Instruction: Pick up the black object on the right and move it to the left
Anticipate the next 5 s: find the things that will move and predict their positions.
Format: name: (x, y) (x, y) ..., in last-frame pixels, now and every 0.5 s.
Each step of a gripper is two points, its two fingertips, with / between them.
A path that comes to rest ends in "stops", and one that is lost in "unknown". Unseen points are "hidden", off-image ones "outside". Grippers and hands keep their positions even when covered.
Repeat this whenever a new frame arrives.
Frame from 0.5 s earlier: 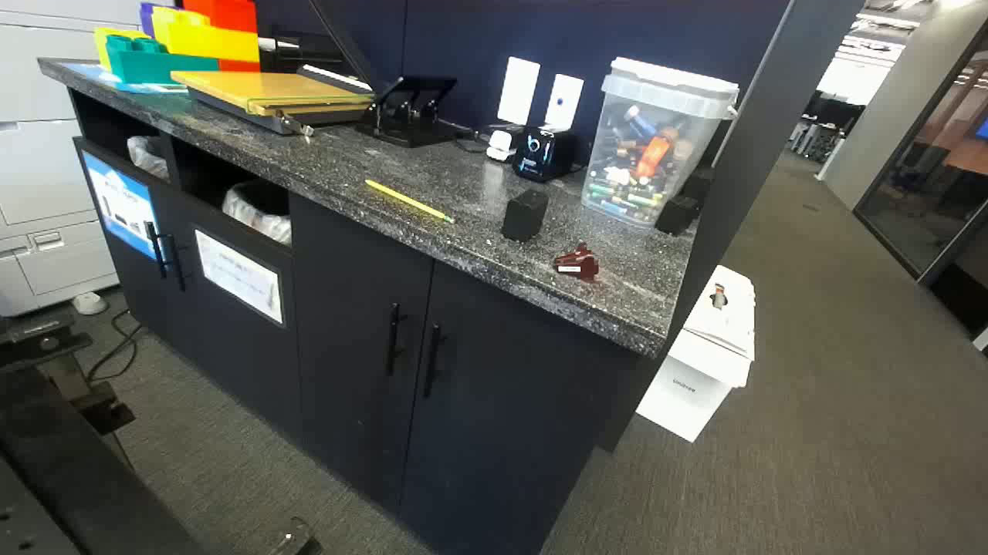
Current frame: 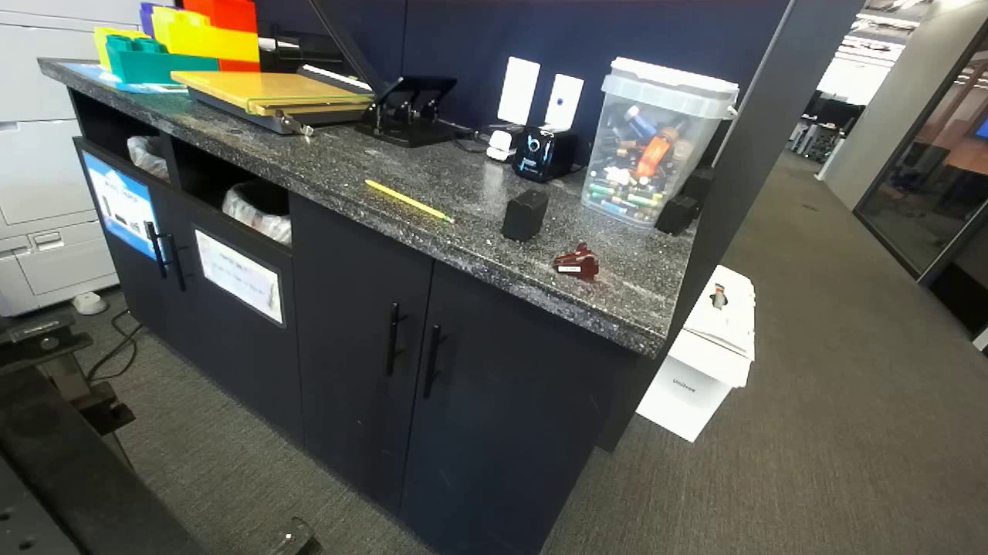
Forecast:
small black box: (525, 214) (525, 214) (525, 214) (525, 214) (525, 214) (525, 214) (525, 214) (525, 214) (525, 214) (496, 192) (409, 124)
gripper: outside outside outside outside outside (594, 120)/(537, 105) (577, 198)/(526, 181) (560, 221)/(513, 204) (534, 227)/(509, 218) (532, 212)/(508, 206) (450, 112)/(428, 103)

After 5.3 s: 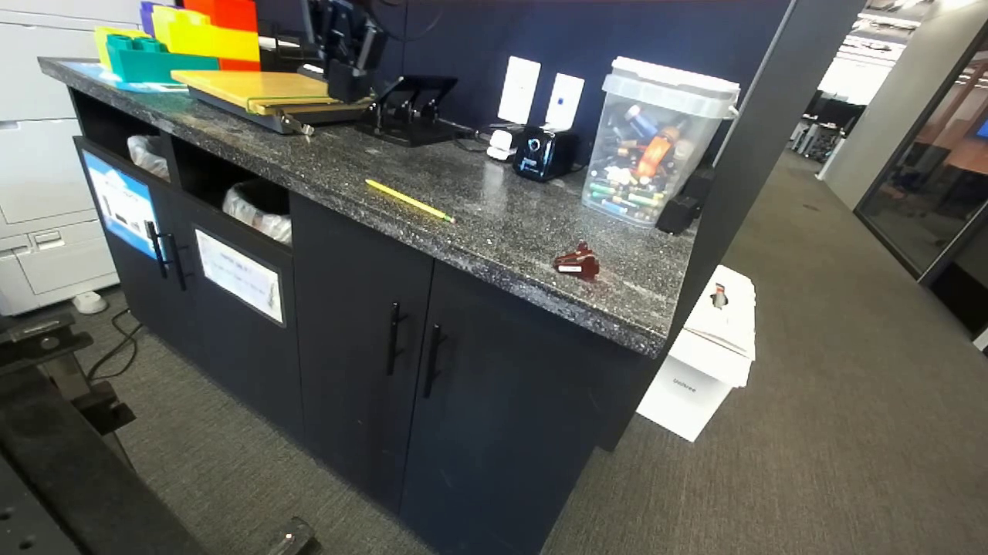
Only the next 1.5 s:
small black box: (350, 79) (312, 113) (317, 133) (330, 145)
gripper: (354, 89)/(333, 79) (297, 124)/(279, 113) (329, 151)/(314, 141) (323, 131)/(301, 118)

